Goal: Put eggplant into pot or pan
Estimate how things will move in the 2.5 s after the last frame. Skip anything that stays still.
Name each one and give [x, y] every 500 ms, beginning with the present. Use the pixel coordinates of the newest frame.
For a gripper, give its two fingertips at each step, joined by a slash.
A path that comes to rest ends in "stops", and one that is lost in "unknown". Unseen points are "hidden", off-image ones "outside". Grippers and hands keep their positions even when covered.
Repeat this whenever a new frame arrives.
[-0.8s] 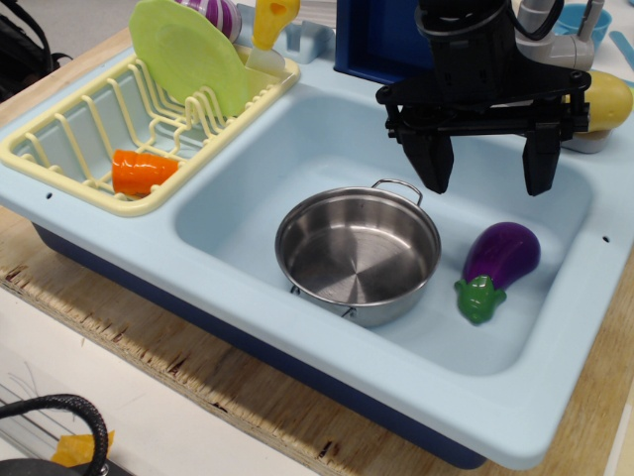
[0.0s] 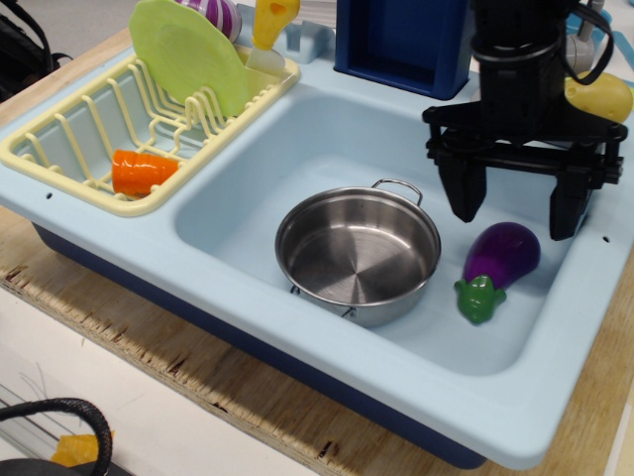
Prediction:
purple toy eggplant: [498, 267] [498, 267] [497, 267] [494, 267] [485, 263] [475, 259]
stainless steel pot: [358, 254] [356, 253] [354, 253] [351, 252] [342, 249] [334, 246]
black robot gripper: [467, 219]/[561, 237] [460, 230]/[551, 245] [454, 241]/[541, 253] [448, 250]/[531, 259] [441, 248]/[519, 260] [435, 246]/[507, 262]

